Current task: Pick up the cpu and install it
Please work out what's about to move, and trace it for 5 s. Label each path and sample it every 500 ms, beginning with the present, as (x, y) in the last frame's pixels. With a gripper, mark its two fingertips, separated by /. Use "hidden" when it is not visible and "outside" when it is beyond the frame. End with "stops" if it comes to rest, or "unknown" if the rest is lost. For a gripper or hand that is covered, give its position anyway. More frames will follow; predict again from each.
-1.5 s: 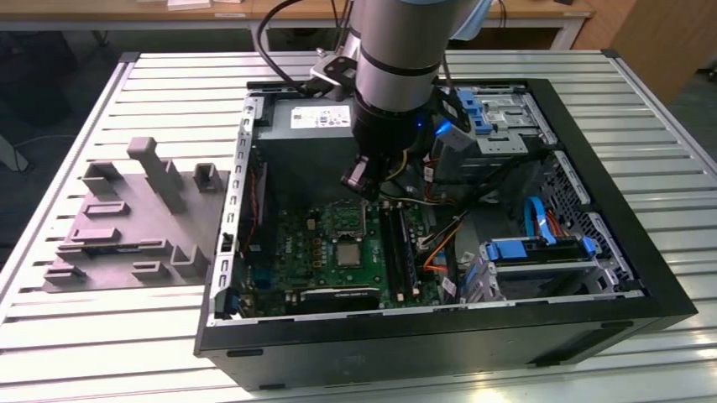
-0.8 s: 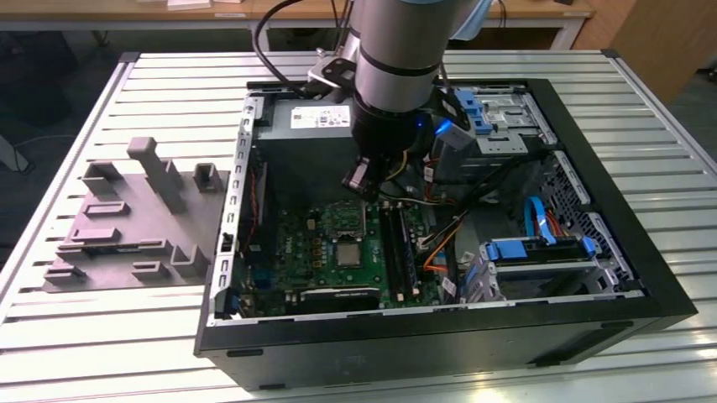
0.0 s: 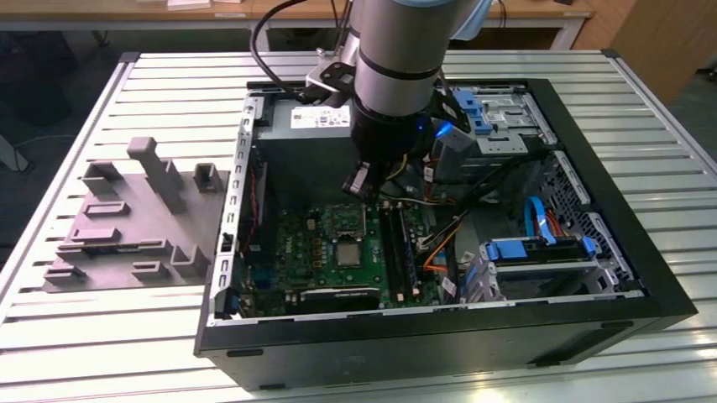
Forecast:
metal CPU socket load plate: (345, 217) (345, 218) (346, 219) (346, 219) (346, 221) (346, 221) (346, 221) (346, 222) (346, 228) (348, 247) (348, 254)
gripper: (372, 205)/(372, 205) (372, 207)/(372, 207) (372, 209)/(372, 209) (372, 211)/(372, 212) (372, 213)/(372, 214) (372, 213)/(372, 214) (372, 213)/(372, 214) (372, 214)/(372, 215) (372, 217)/(372, 218) (372, 220)/(372, 220) (370, 224)/(370, 224)

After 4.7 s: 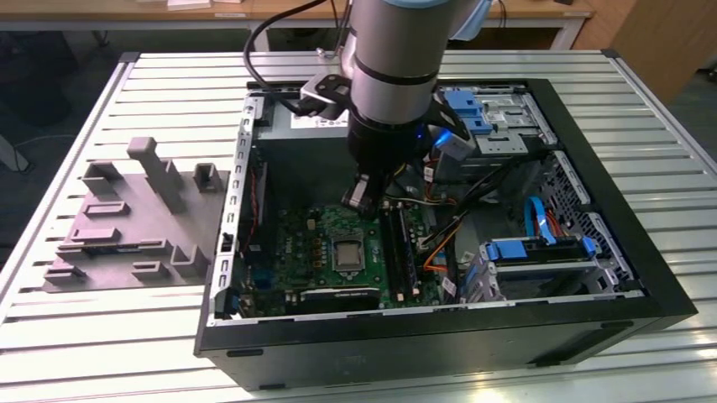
gripper: (371, 221)/(371, 222) (370, 224)/(370, 225) (370, 224)/(370, 225) (370, 224)/(370, 225) (370, 223)/(370, 223) (371, 217)/(370, 217) (376, 216)/(376, 216) (376, 205)/(376, 205) stops

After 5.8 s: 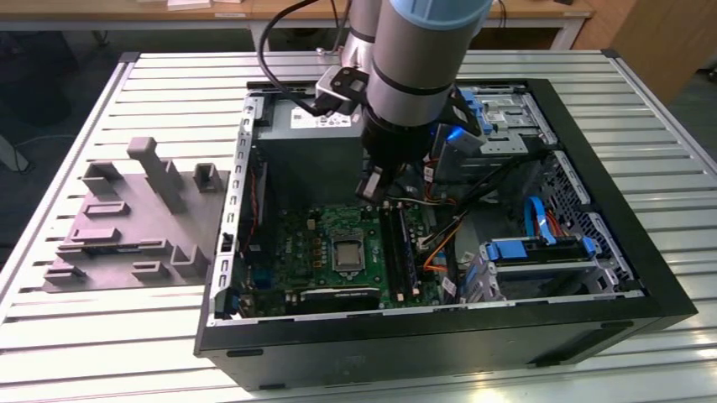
gripper: (380, 201)/(380, 201) (380, 199)/(380, 200) (380, 199)/(379, 200) (379, 200)/(379, 200) (377, 201)/(377, 202) (377, 206)/(377, 206) (376, 209)/(376, 209) stops

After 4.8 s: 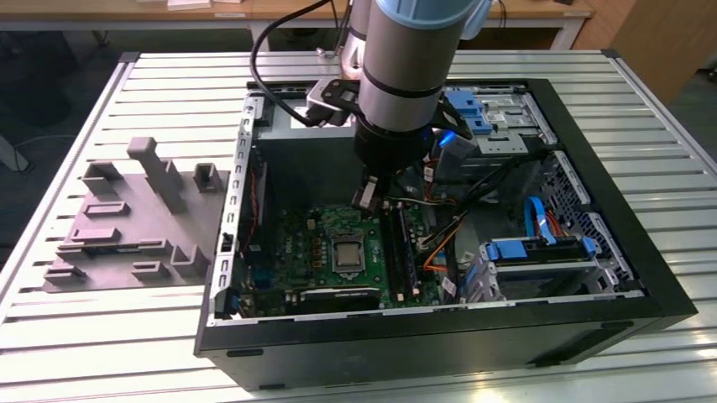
gripper: (375, 214)/(375, 215) (375, 214)/(375, 215) (375, 215)/(375, 215) (375, 217)/(375, 217) (375, 221)/(375, 221) (375, 223)/(375, 223) (375, 228)/(375, 228) (375, 230)/(375, 231) (375, 232)/(375, 232) (375, 235)/(375, 236) (375, 237)/(375, 238)

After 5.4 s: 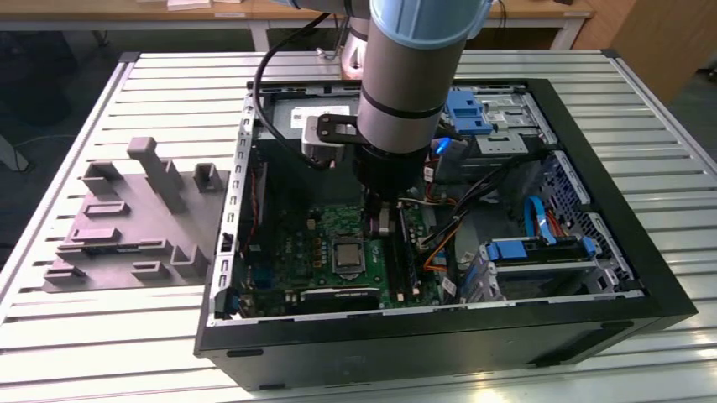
gripper: (375, 238)/(376, 239) (375, 238)/(376, 239) (376, 238)/(376, 239) (376, 242)/(376, 243) (376, 244)/(376, 244) (377, 248)/(377, 249) (377, 252)/(377, 252) (377, 255)/(377, 255) stops

